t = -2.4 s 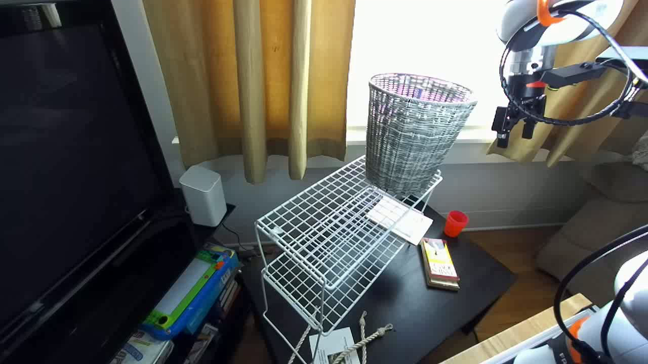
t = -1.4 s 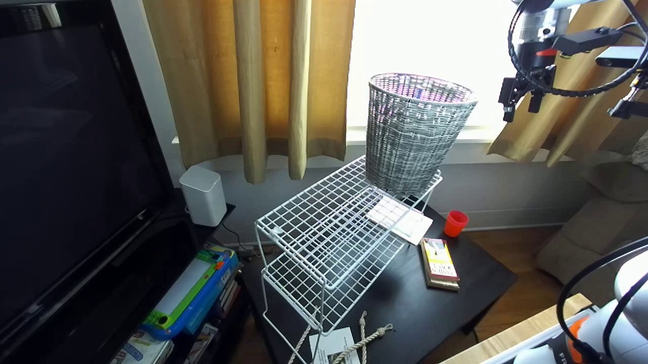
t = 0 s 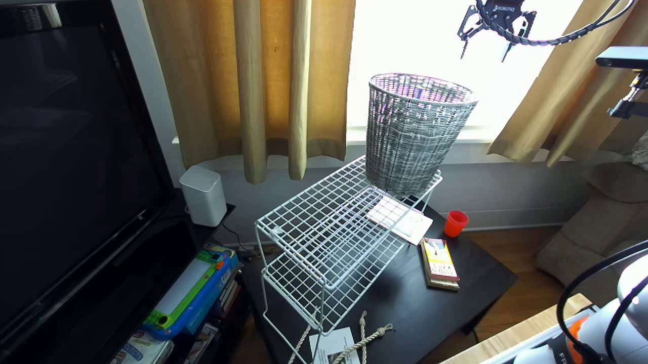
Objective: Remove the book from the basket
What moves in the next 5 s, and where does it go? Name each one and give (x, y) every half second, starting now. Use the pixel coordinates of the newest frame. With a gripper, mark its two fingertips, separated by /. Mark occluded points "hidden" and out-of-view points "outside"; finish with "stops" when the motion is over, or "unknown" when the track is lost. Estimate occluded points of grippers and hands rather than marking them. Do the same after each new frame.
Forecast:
purple book: hidden hidden hidden hidden hidden hidden hidden (420, 88) (449, 51) (483, 39) (522, 55)
gripper: (498, 63)/(462, 60) (460, 69)/(428, 59) (446, 90)/(415, 81) (446, 95)/(415, 87) (439, 115)/(410, 108) (421, 112)/(411, 109) (418, 99)/(415, 98) (432, 59)/(428, 58) (469, 9)/(465, 7) outside (560, 12)/(556, 10)

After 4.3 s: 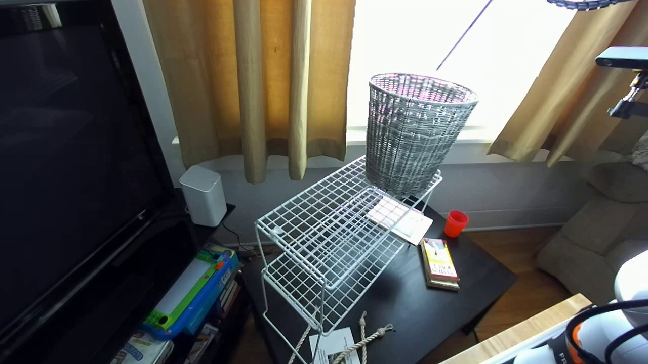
purple book: (465, 32) (504, 48) (538, 62) (525, 63) (493, 73) (459, 90) (425, 109) (392, 128) (367, 154) (342, 180) (335, 180)
gripper: outside outside (568, 33)/(563, 30) (550, 38)/(545, 35) (522, 39)/(517, 36) (461, 76)/(456, 73) (401, 100)/(396, 98) (397, 103)/(393, 101) (373, 128)/(368, 126) (352, 154)/(348, 153) (340, 160)/(336, 159)

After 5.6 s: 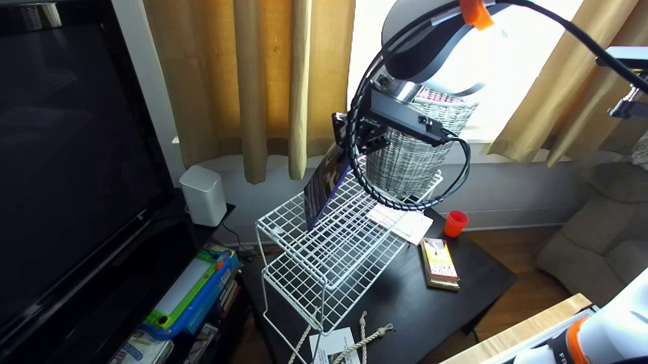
purple book: (329, 177) (335, 178) (340, 180) (346, 185) (351, 189) (354, 189) (353, 186) (353, 183) (356, 186) (363, 192) (368, 200)
gripper: (342, 163)/(338, 162) (346, 161)/(342, 160) (353, 168)/(350, 167) (363, 174)/(360, 173) (372, 177)/(368, 177) (372, 176)/(368, 175) (372, 167)/(369, 167) (368, 164)/(365, 163) (370, 175)/(367, 175) (382, 179)/(379, 179) (400, 191)/(382, 191)

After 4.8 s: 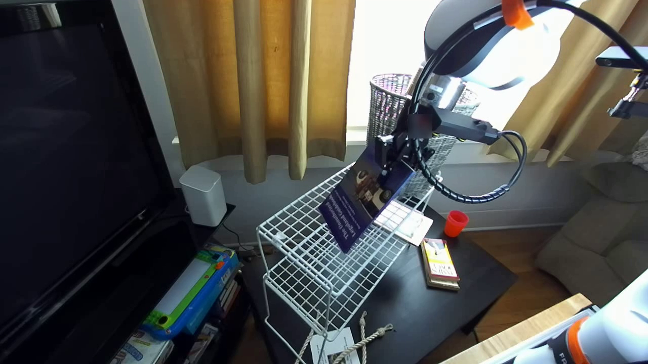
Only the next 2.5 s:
purple book: (367, 196) (369, 205) (368, 220) stops
gripper: (391, 185)/(381, 184) (411, 192)/(382, 193) (418, 192)/(385, 194) (416, 191)/(382, 193) (420, 184)/(384, 183) (441, 150)/(397, 149)

